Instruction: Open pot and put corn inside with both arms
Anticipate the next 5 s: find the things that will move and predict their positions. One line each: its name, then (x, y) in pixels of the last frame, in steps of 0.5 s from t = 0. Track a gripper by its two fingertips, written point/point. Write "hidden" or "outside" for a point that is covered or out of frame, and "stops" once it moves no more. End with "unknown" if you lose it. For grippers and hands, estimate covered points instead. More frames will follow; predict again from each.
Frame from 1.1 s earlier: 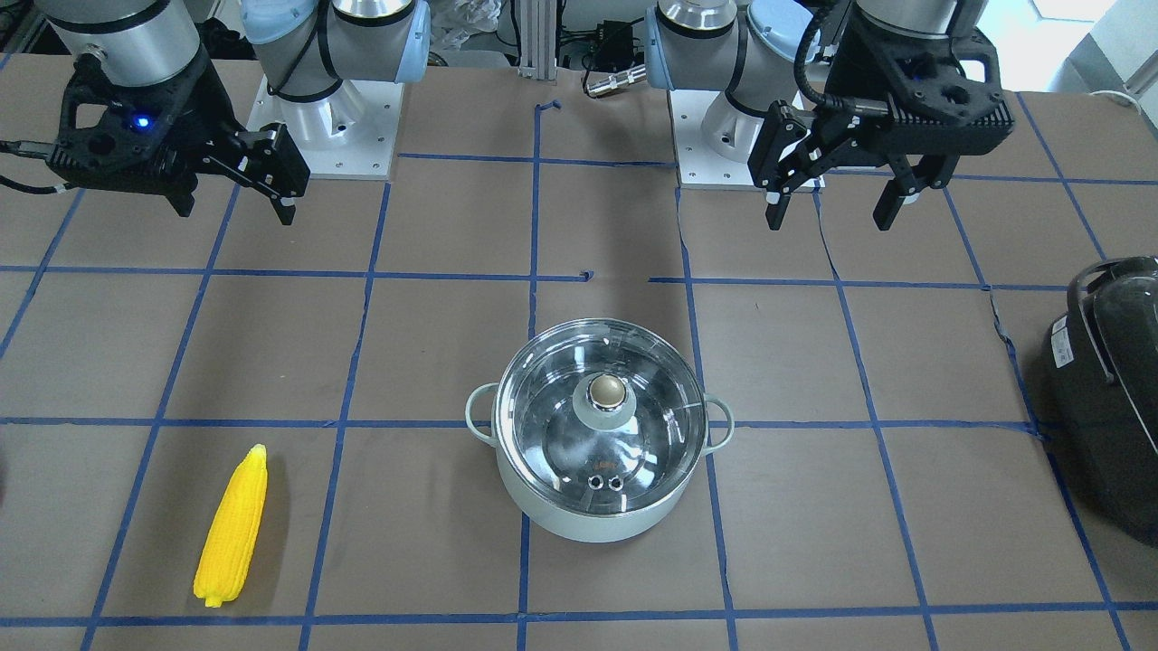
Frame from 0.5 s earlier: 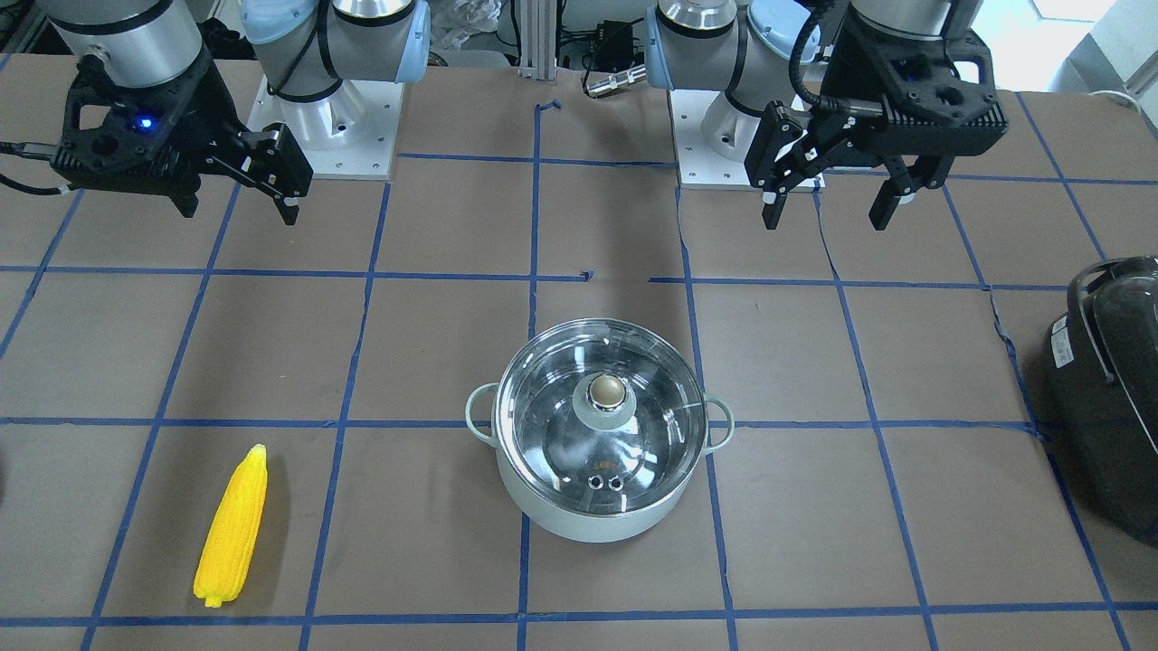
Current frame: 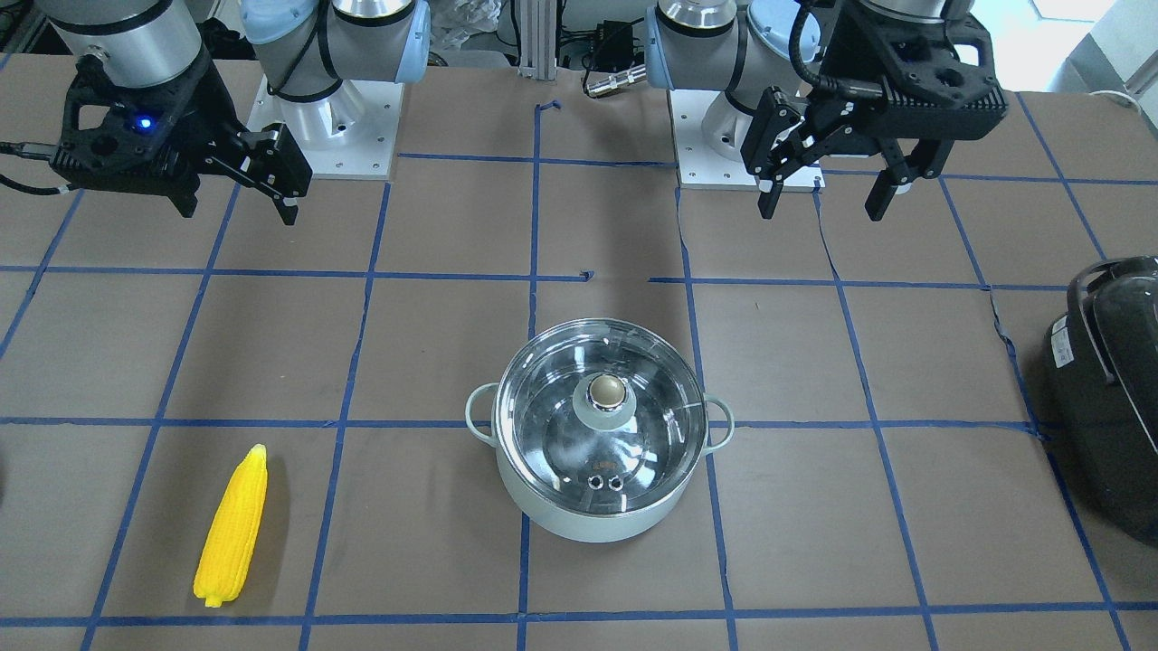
glass pot lid with knob: (601, 412) (601, 412) (601, 412) (601, 412) (601, 412) (601, 412) (600, 414) (598, 416) (596, 419) (694, 422) (814, 426)
robot's left gripper: (866, 217)/(768, 215) (863, 215)/(766, 212) (860, 209)/(764, 208) (840, 269)/(741, 268) (698, 392)/(610, 393) (658, 402)/(578, 404) (637, 395)/(572, 397) (628, 394)/(576, 396) (617, 398)/(576, 398) (662, 369)/(619, 369) (844, 399)/(800, 397)
robot's right gripper: (290, 218)/(196, 211) (289, 218)/(196, 211) (289, 218)/(195, 211) (288, 218)/(194, 211) (289, 219)/(196, 211) (275, 245)/(184, 234) (213, 368)/(124, 357) (229, 489)/(147, 482) (262, 531)/(188, 528) (270, 540)/(201, 537) (246, 550)/(211, 548)

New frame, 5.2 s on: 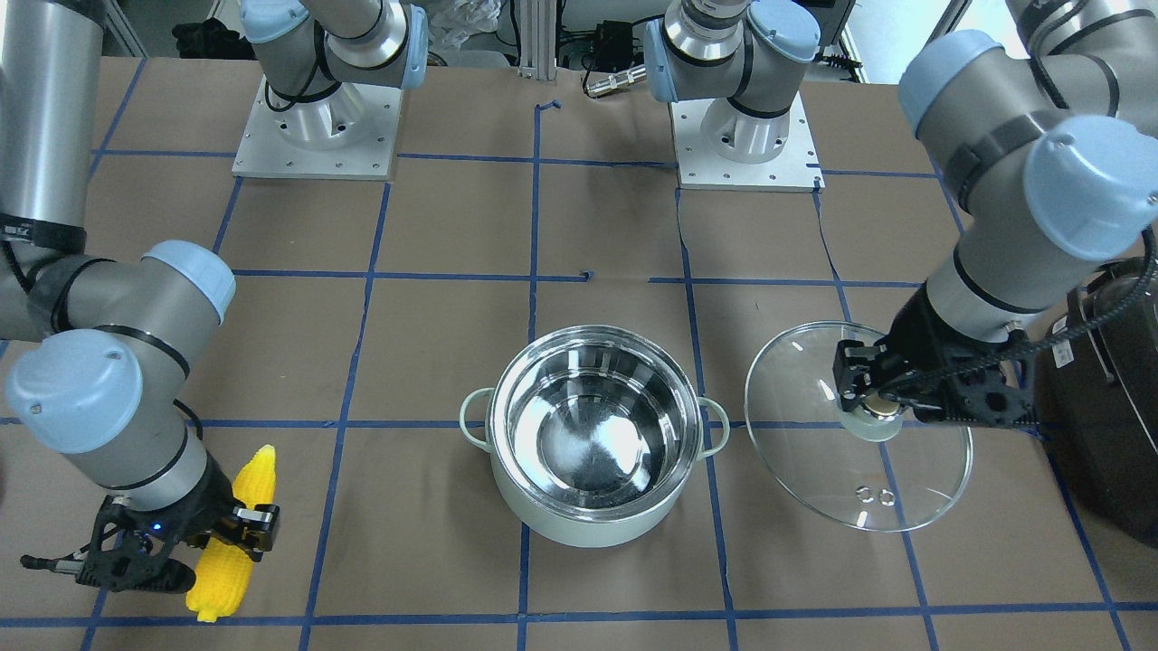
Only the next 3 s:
yellow corn cob: (233, 535) (443, 482) (568, 446) (585, 439) stops
glass pot lid with knob: (858, 427) (897, 433) stops
robot's left gripper: (887, 406)/(844, 404) (926, 421)/(890, 420) (924, 416)/(892, 415) (926, 416)/(883, 416) (937, 408)/(872, 406) (899, 357)/(819, 356) (819, 277)/(730, 277)
robot's right gripper: (263, 551)/(227, 548) (463, 492)/(427, 490) (598, 441)/(568, 444) (612, 433)/(558, 438) (571, 424)/(484, 427) (352, 368)/(256, 354) (283, 280)/(184, 273)

